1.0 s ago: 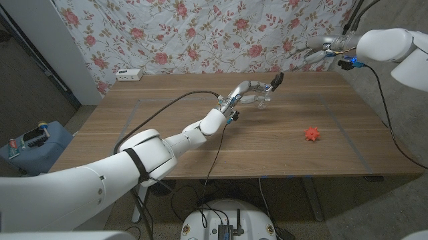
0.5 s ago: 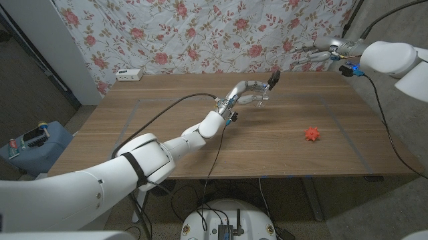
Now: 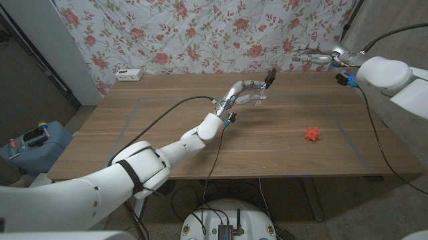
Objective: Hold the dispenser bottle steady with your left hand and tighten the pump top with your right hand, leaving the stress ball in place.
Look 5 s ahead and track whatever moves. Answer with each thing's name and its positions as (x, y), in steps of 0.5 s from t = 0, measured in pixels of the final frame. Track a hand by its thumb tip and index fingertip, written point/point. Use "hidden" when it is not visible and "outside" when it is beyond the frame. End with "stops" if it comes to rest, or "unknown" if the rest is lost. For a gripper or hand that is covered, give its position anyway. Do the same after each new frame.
clear dispenser bottle with black pump top: (264, 89) (261, 89) (257, 90) (255, 91) (252, 92) (250, 93) (249, 95) (247, 97) (246, 100) (245, 105) (244, 113)
left robot hand: (266, 97)/(266, 86) (263, 97)/(262, 86) (260, 98)/(259, 87) (258, 99)/(255, 88) (256, 100)/(253, 89) (254, 101)/(250, 90) (253, 101)/(249, 92) (251, 104)/(247, 94) (250, 106)/(246, 96) (249, 108)/(245, 98) (248, 111)/(245, 100)
right robot hand: (292, 59)/(294, 51) (292, 56)/(295, 51) (290, 58)/(294, 56) (288, 61)/(290, 67) (283, 65)/(284, 78) (279, 69)/(278, 84) (275, 71)/(273, 87) (274, 73)/(270, 89) (274, 75)/(268, 90) stops

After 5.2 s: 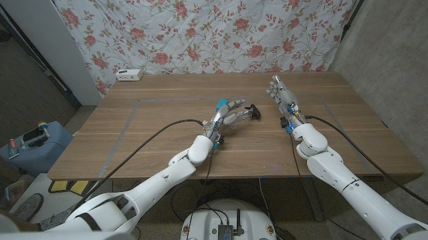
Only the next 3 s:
left robot hand: (248, 112)/(245, 101) (248, 111)/(244, 101) (246, 109)/(242, 100) (242, 104)/(238, 95) (233, 97)/(230, 89) (223, 92)/(221, 85) (214, 91)/(212, 84)
right robot hand: (274, 77)/(266, 91) (274, 77)/(266, 91) (273, 77)/(266, 91) (272, 77)/(264, 91) (269, 76)/(261, 90) (266, 74)/(259, 88) (264, 72)/(257, 87)

